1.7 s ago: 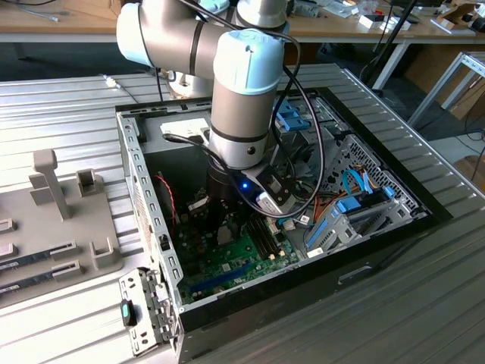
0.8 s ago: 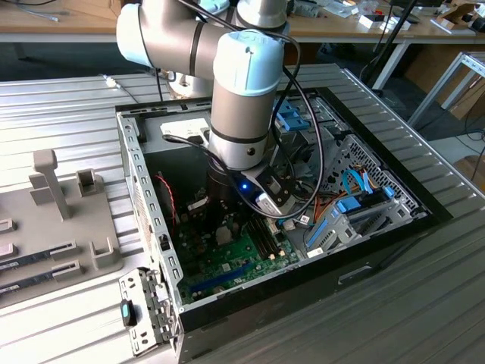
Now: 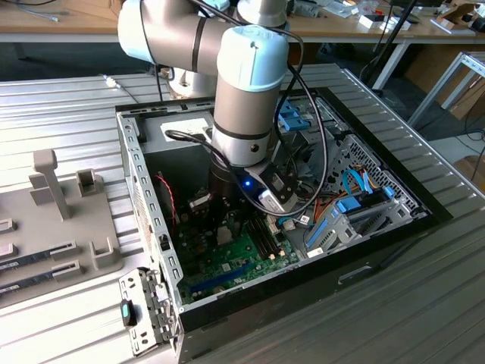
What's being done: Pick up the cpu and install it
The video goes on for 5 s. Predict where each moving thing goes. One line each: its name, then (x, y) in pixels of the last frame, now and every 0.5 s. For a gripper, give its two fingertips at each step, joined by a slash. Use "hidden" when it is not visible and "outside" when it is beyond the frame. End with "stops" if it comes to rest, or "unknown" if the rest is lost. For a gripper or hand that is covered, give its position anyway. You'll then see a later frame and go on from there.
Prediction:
gripper: (236, 234)/(213, 241) (237, 233)/(215, 240) (237, 232)/(214, 239) (234, 232)/(215, 237) (228, 226)/(210, 231) (229, 228)/(210, 234) (229, 228)/(211, 234) (231, 230)/(212, 236) (231, 231)/(212, 237) stops

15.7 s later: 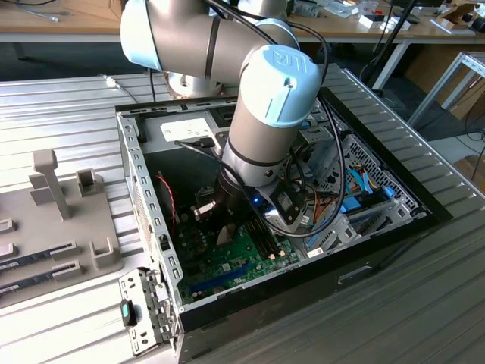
gripper: (231, 231)/(216, 236) (236, 229)/(212, 237) (237, 226)/(212, 234) (235, 227)/(217, 232) (232, 227)/(231, 227) (237, 223)/(236, 223) (240, 217)/(239, 217) (240, 217)/(240, 217) (240, 217)/(240, 217) (240, 216)/(240, 216) (238, 210)/(238, 210)

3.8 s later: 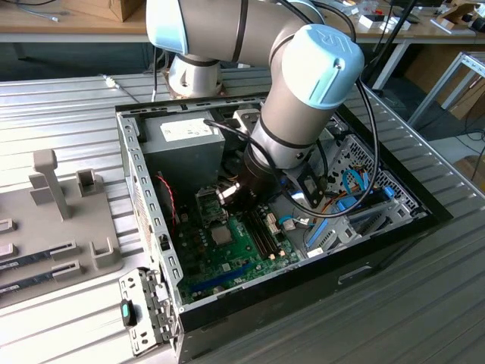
gripper: (240, 217)/(240, 217) (240, 217)/(240, 217) (239, 213)/(238, 213) (237, 206)/(237, 206) (236, 198)/(236, 198) (234, 194)/(233, 194) (233, 191)/(232, 191) (234, 188)/(234, 188) (232, 190)/(232, 190) (233, 188)/(232, 188) (231, 185)/(230, 185)

